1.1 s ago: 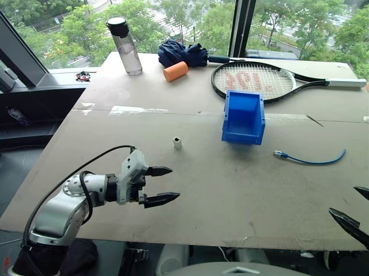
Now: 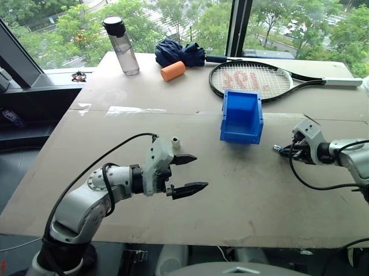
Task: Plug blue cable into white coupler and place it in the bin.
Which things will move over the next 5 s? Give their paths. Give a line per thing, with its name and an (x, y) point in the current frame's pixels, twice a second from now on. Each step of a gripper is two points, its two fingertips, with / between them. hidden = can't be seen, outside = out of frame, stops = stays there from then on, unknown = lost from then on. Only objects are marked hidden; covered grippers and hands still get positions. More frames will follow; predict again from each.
blue cable: (313, 161) (295, 169) (271, 175) (268, 173) (269, 165) (281, 145) (285, 140) (284, 138) (279, 136) (253, 125) (235, 122)
white coupler: (177, 143) (177, 143) (177, 143) (177, 143) (177, 143) hidden hidden (177, 143) (181, 145) (200, 159) (213, 165)
left gripper: (197, 158)/(208, 183) (201, 159)/(210, 184) (206, 159)/(213, 183) (229, 164)/(234, 183) (235, 168)/(238, 173) (242, 156)/(245, 161) (233, 147)/(237, 153) (176, 129)/(187, 142) (183, 140)/(190, 151) (207, 159)/(209, 167) (218, 165)/(220, 173)
right gripper: (281, 148)/(278, 153) (268, 154)/(265, 166) (253, 159)/(248, 182) (279, 188)/(265, 210) (270, 178)/(254, 192) (251, 147)/(243, 152) (250, 142)/(247, 144) (251, 138)/(248, 140) (246, 140)/(242, 144) (224, 146)/(221, 151) (212, 153)/(205, 159)

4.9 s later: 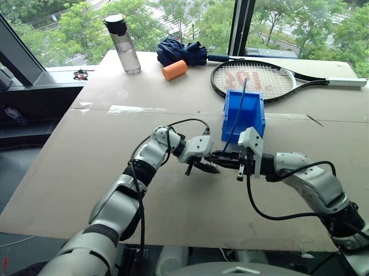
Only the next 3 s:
blue cable: (235, 122) (234, 125) (222, 125) (258, 113) (271, 78) (247, 99) (243, 98)
white coupler: (212, 165) (214, 167) (214, 168) (226, 151) (240, 113) (234, 125) (231, 125)
left gripper: (217, 164)/(220, 172) (220, 168)/(219, 177) (219, 168)/(218, 177) (206, 158)/(209, 175) (201, 137)/(213, 155) (197, 135)/(210, 154) (172, 154)/(184, 172)
right gripper: (212, 153)/(205, 158) (212, 155)/(206, 161) (209, 158)/(206, 163) (227, 136)/(225, 140) (250, 95)/(245, 99) (281, 115)/(266, 127) (332, 166)/(312, 189)

